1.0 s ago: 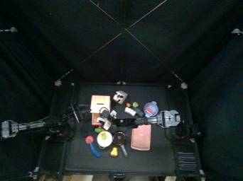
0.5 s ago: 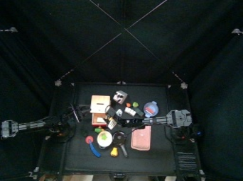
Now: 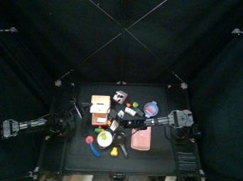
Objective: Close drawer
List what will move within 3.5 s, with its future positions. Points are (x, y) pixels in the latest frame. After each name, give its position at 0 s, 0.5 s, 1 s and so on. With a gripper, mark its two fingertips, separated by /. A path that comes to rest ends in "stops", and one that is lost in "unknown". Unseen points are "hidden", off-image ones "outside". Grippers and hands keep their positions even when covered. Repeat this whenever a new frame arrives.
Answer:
red wooden drawer: (100, 119) (100, 119) (100, 119) (100, 119) (100, 119) (99, 114) (100, 111) (100, 110)
robot's left gripper: (91, 103)/(92, 105) (96, 96)/(97, 97) (101, 93)/(103, 94) (104, 93)/(106, 94) stops
robot's right gripper: (107, 119)/(108, 116) (103, 123)/(104, 122) (100, 126)/(101, 125) (99, 128)/(99, 127) (99, 126)/(100, 125) (98, 121)/(99, 120) (99, 116)/(100, 116) (100, 114)/(100, 113)

